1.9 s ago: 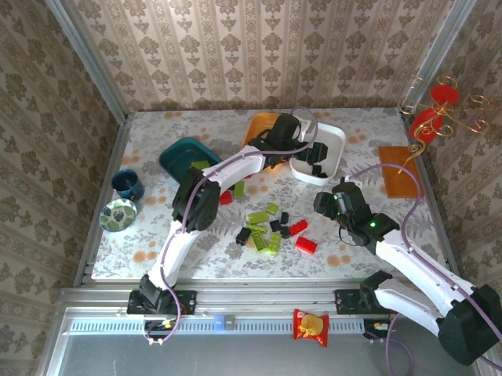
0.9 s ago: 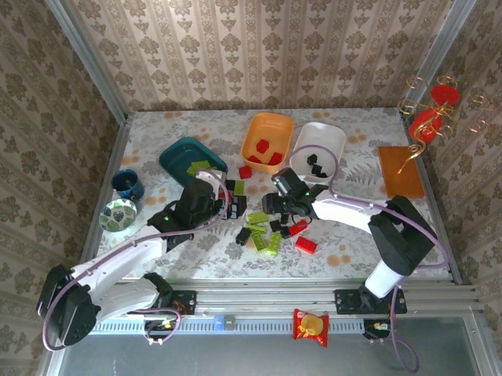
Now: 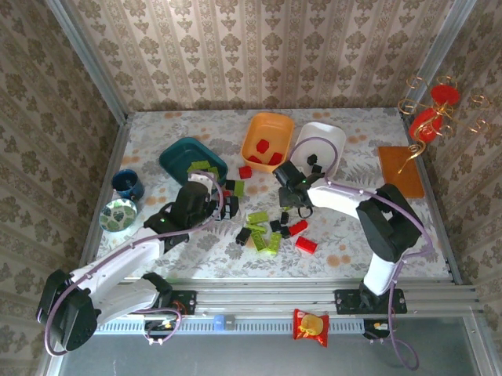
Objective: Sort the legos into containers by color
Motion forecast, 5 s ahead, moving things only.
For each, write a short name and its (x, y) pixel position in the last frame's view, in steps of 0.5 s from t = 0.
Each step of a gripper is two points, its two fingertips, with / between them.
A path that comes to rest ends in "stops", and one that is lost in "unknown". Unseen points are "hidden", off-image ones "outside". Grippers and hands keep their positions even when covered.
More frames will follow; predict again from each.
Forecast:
small green lego: (285, 207) hidden hidden hidden (209, 169) (199, 176) hidden hidden (183, 179) stops
robot's left gripper: (207, 196)/(233, 199) (204, 196)/(231, 198) (203, 198)/(230, 200) (185, 196)/(214, 196) (175, 200)/(205, 198) (177, 203)/(207, 201) (197, 202)/(222, 204) (218, 204)/(239, 207) (217, 196)/(234, 198) (220, 197)/(231, 199) (235, 182)/(246, 183)
robot's right gripper: (286, 198)/(301, 197) (274, 204)/(292, 202) (282, 204)/(291, 203) (272, 185)/(280, 185) (213, 168)/(220, 167) (193, 157)/(207, 157) (222, 166)/(238, 165) (265, 187)/(280, 186) (271, 184)/(286, 183) (276, 183)/(291, 184) (284, 181)/(300, 183)

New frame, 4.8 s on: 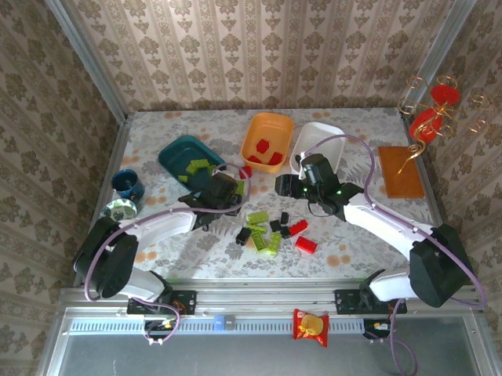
long red lego: (306, 245) (306, 245) (306, 245) (306, 245) (306, 245) (304, 250) (303, 256) (297, 244) (276, 187) (270, 165) (267, 157)
robot's left gripper: (225, 198)/(236, 200) (259, 148)/(270, 149) (258, 144)/(278, 146) (243, 153)/(268, 157) (213, 197)/(239, 200) (211, 198)/(236, 200) (208, 199)/(234, 200) (207, 199)/(233, 199) (205, 197)/(231, 197) (201, 200)/(227, 200) (205, 204)/(231, 206)
robot's right gripper: (279, 182)/(294, 183) (290, 185)/(307, 187) (293, 188)/(310, 190) (289, 200)/(305, 202) (294, 234)/(313, 234) (286, 247)/(303, 245) (292, 259)/(309, 253) (296, 258)/(304, 254) (267, 176)/(274, 175) (261, 146)/(271, 147) (264, 144)/(281, 145)

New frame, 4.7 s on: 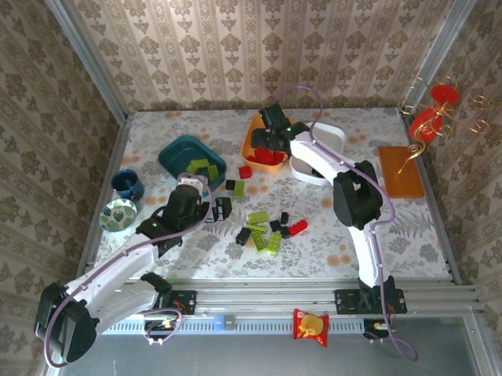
small black lego: (242, 239) hidden hidden hidden hidden hidden (303, 164) stops
robot's left gripper: (200, 201)/(226, 201) (219, 214)/(242, 219) (232, 235)/(247, 242) (237, 237)/(245, 241) (249, 200)/(256, 203) (300, 149)/(307, 151) (298, 146)/(317, 152) (252, 159)/(276, 166) (214, 202)/(240, 206) stops
robot's right gripper: (257, 141)/(274, 142) (269, 154)/(287, 154) (280, 176)/(298, 176) (282, 172)/(300, 173) (293, 179)/(312, 181) (324, 182)/(344, 187) (323, 184)/(343, 189) (302, 190)/(321, 193) (279, 210)/(296, 208) (282, 216)/(291, 216) (292, 185)/(298, 185)

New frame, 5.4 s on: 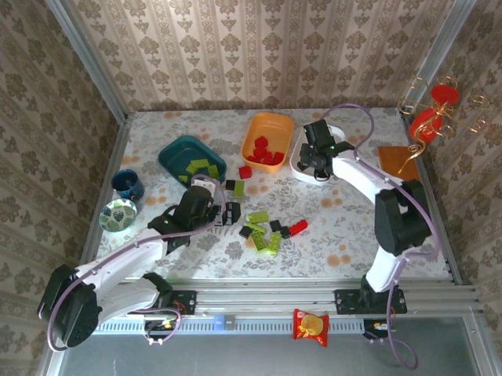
green lego: (239, 188) (239, 188) hidden hidden hidden hidden (198, 178) hidden (200, 179) stops
long red lego: (297, 228) (297, 228) (297, 228) (297, 228) (297, 228) (297, 228) (297, 228) (297, 228) (297, 228) (302, 226) (296, 196)
robot's left gripper: (210, 204)/(236, 206) (208, 206)/(234, 208) (220, 194)/(242, 198) (228, 192)/(244, 196) (236, 193)/(244, 195) (226, 173)/(234, 174) (185, 167)/(203, 164) (200, 155)/(226, 153) (212, 198)/(239, 201) (211, 198)/(238, 201) (207, 197)/(234, 200)
robot's right gripper: (308, 156)/(313, 157) (302, 149)/(319, 152) (302, 165)/(319, 168) (304, 160)/(321, 163) (305, 158)/(323, 162) (307, 160)/(325, 164) (305, 165)/(323, 169) (299, 199)/(317, 203) (296, 220)/(313, 228) (298, 224)/(306, 228) (294, 187)/(302, 189)

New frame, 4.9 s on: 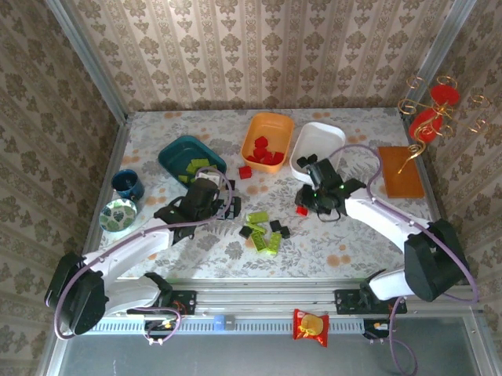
long red lego: (303, 207) (270, 154) (266, 150) stops
long green lego: (257, 217) (257, 217) (257, 217) (257, 217) hidden hidden hidden hidden hidden (195, 174) hidden
robot's left gripper: (208, 198)/(235, 201) (204, 199)/(231, 202) (210, 206)/(235, 210) (236, 214)/(259, 223) (243, 209)/(265, 219) (246, 212)/(264, 221) (247, 211)/(256, 215) (218, 168)/(227, 168) (188, 166)/(198, 164) (189, 152)/(215, 147) (202, 181)/(228, 181)
robot's right gripper: (300, 201)/(307, 204) (268, 147)/(275, 148) (262, 139)/(278, 141) (282, 168)/(299, 170) (292, 174)/(309, 176) (297, 169)/(314, 173) (298, 171)/(315, 175) (298, 170)/(315, 174) (298, 174)/(315, 178) (285, 201)/(302, 203) (281, 230)/(294, 229)

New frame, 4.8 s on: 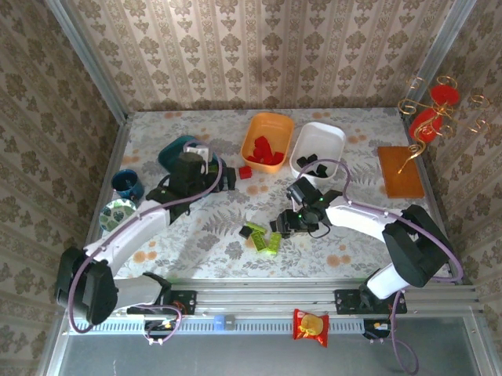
small black lego: (285, 232) (286, 232) (288, 231) (293, 223) (299, 207) (309, 178) hidden hidden hidden hidden hidden
robot's left gripper: (204, 172)/(230, 171) (203, 184)/(229, 184) (203, 186)/(229, 186) (203, 186)/(229, 186) (204, 189)/(230, 189) (213, 199)/(238, 201) (229, 223)/(251, 231) (229, 234)/(247, 242) (237, 223)/(252, 230) (236, 228)/(249, 234) (241, 218)/(250, 221)
robot's right gripper: (281, 228)/(296, 227) (284, 232)/(291, 231) (284, 234)/(299, 232) (288, 236)/(297, 234) (304, 173)/(312, 174) (309, 154)/(322, 157) (309, 152)/(327, 157) (312, 164)/(330, 168) (311, 160)/(329, 166) (311, 158)/(329, 163) (313, 163)/(331, 169)

